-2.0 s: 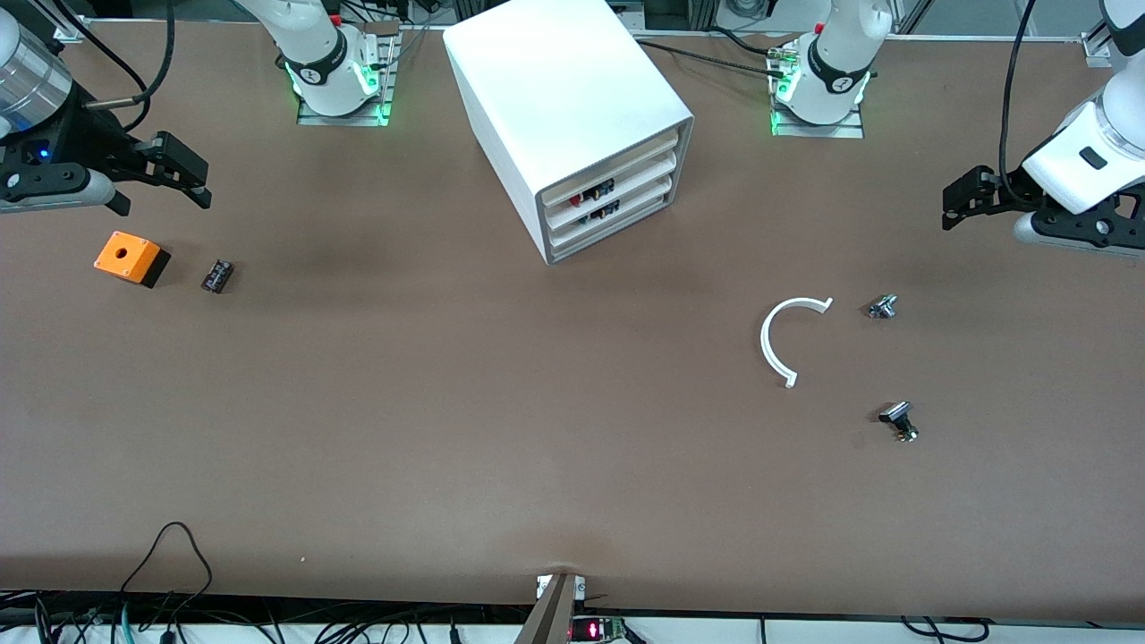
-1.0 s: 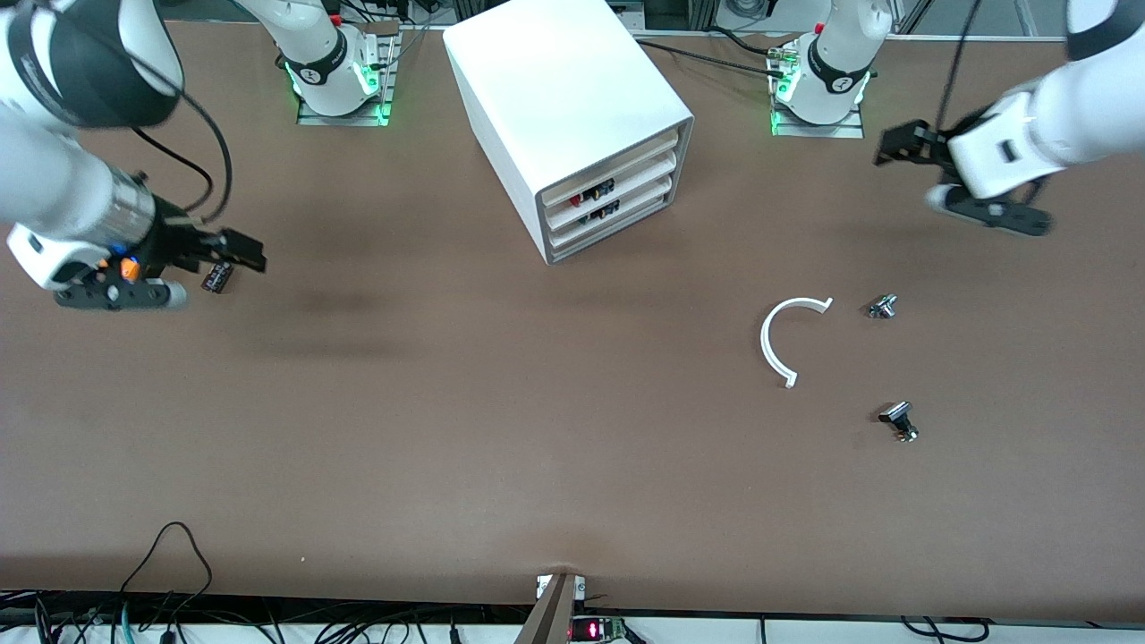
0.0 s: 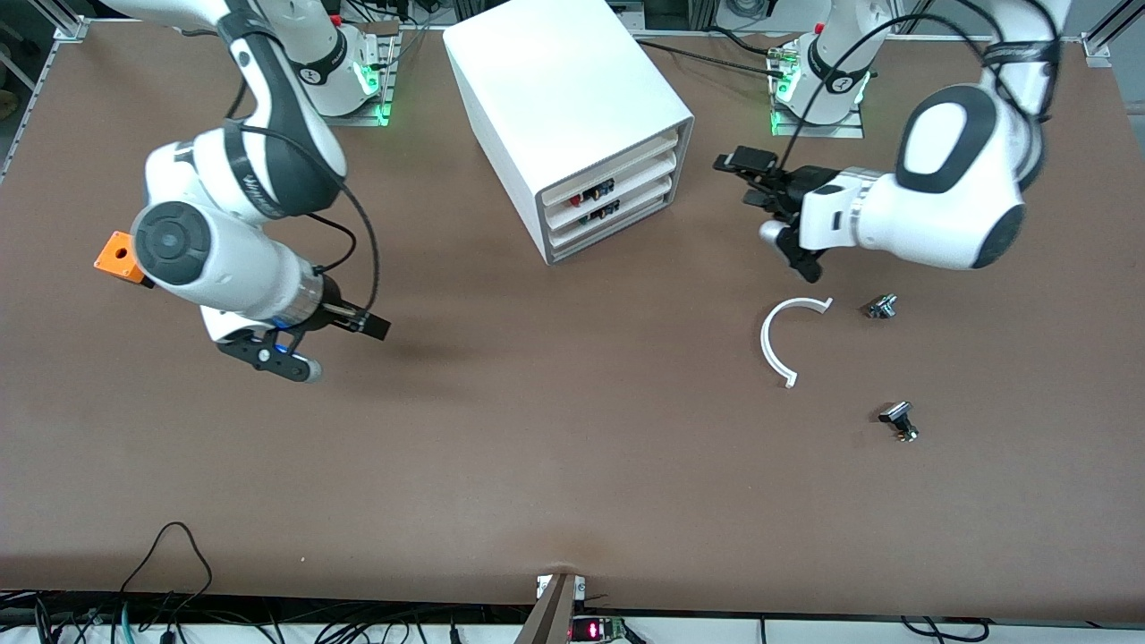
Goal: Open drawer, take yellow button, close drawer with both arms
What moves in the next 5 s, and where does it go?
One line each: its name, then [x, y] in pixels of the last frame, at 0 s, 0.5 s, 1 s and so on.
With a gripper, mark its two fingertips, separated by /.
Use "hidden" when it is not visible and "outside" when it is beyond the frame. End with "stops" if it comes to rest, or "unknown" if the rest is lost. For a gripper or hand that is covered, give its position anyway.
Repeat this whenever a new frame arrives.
white top drawer: [583, 115] [583, 115] [583, 115] [583, 115] [583, 115] [583, 115] [586, 118] [610, 157] [628, 187] [636, 199] [644, 211]
yellow button with black body: hidden hidden hidden hidden hidden hidden hidden [633, 216] [636, 224] [641, 239] [646, 254]
robot's left gripper: [717, 162]/[744, 195] [682, 170]/[698, 198] [657, 160]/[668, 184] [644, 156]/[652, 177] [637, 153]/[644, 173] [631, 159]/[632, 165] [633, 163]/[634, 168] [657, 195]/[659, 201] [700, 244]/[702, 250] [704, 253]/[706, 260] [717, 246]/[727, 279]
robot's right gripper: [326, 310]/[377, 331] [362, 312]/[414, 333] [421, 308]/[469, 338] [468, 301]/[511, 337] [492, 296]/[532, 335] [521, 288]/[559, 329] [542, 283]/[578, 326] [573, 265]/[606, 309] [610, 238]/[645, 279] [644, 226]/[680, 263] [649, 235]/[680, 269]

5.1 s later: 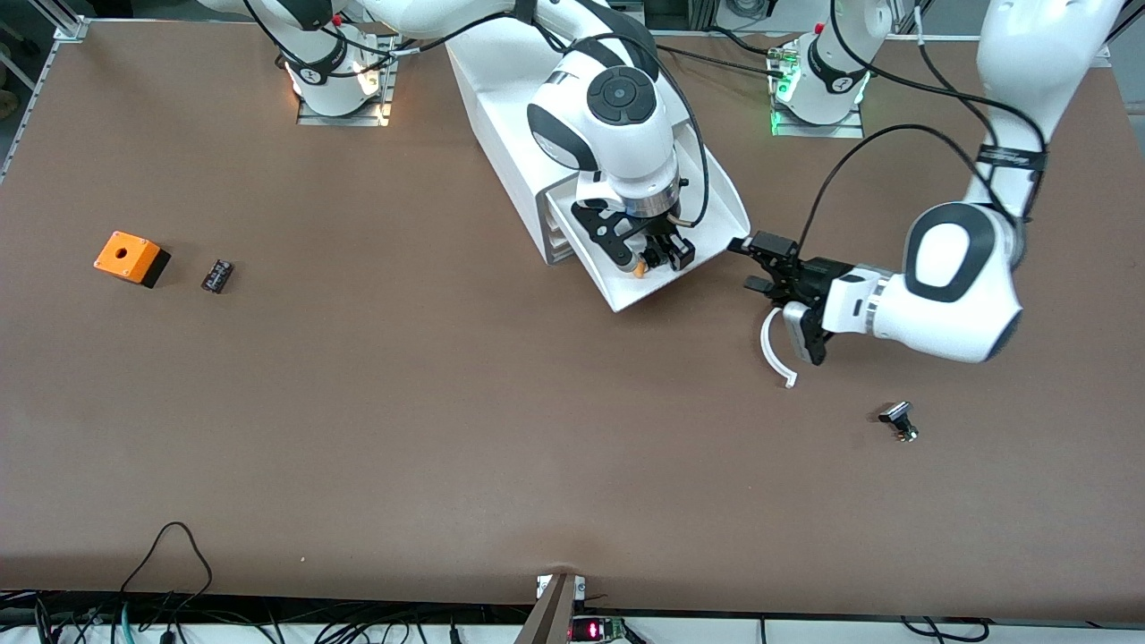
white top drawer: [646, 215] [646, 215] [646, 215] [646, 215] [646, 215] [646, 215] [646, 215] [646, 215] [641, 206] [618, 173] [601, 147]
yellow button with black body: [648, 258] [648, 258] [585, 281] [448, 329] [354, 367] [289, 378] [261, 371] stops
robot's left gripper: [728, 245]/[742, 280] [772, 255]/[808, 276] [795, 274]/[845, 280] [782, 283]/[835, 279] [747, 294]/[800, 281] [749, 301]/[800, 290] [711, 327]/[756, 315] [654, 309]/[699, 285] [650, 287]/[696, 263] [620, 259]/[666, 237] [607, 235]/[654, 216]
robot's right gripper: [653, 241]/[677, 267] [661, 244]/[677, 261] [595, 261]/[614, 277] [453, 302]/[478, 314] [346, 343]/[371, 347] [278, 364]/[302, 364] [250, 358]/[272, 358] [251, 357]/[272, 357] [230, 365]/[276, 364] [202, 356]/[254, 352] [159, 325]/[218, 317]

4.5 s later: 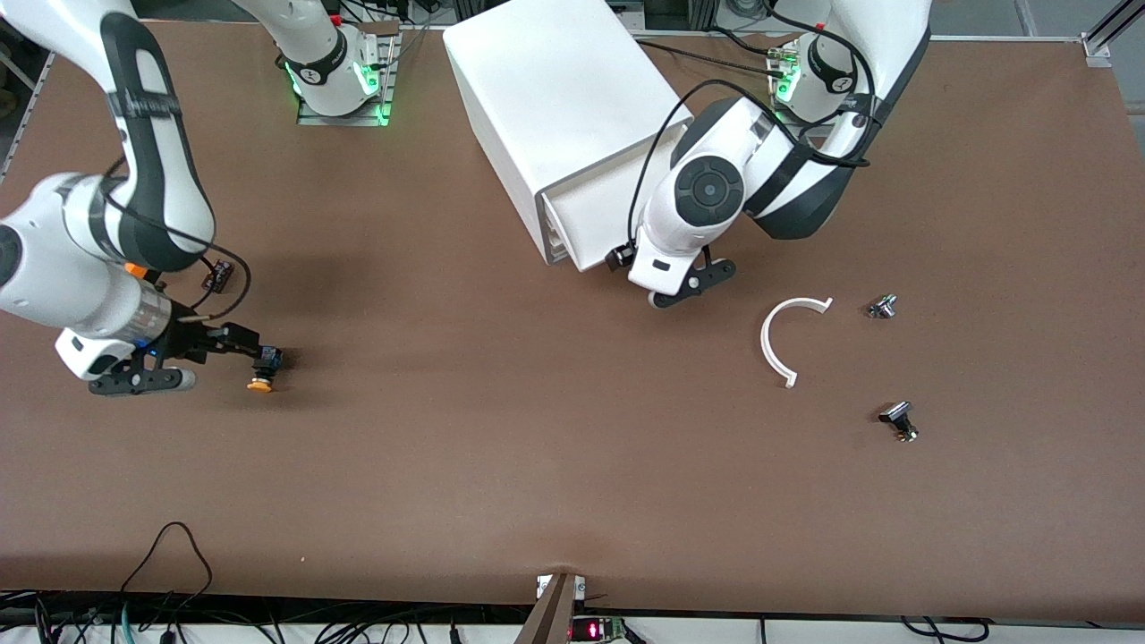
white top drawer: [619, 175] [602, 149] [588, 124] [583, 115] stops
robot's left gripper: [622, 261]/[668, 239] [608, 237]/[655, 217] [595, 212]/[642, 195] [588, 198]/[635, 182] [590, 200]/[638, 184] [657, 252]/[710, 236] [731, 282]/[789, 272] [825, 296]/[893, 304] [892, 271]/[968, 284] [945, 273]/[1018, 284] [947, 250]/[1021, 260]
robot's right gripper: [205, 358]/[256, 354] [162, 327]/[221, 320] [129, 276]/[193, 270] [99, 227]/[167, 224] [113, 195]/[188, 194] [96, 185]/[169, 190] [89, 182]/[163, 186] stops

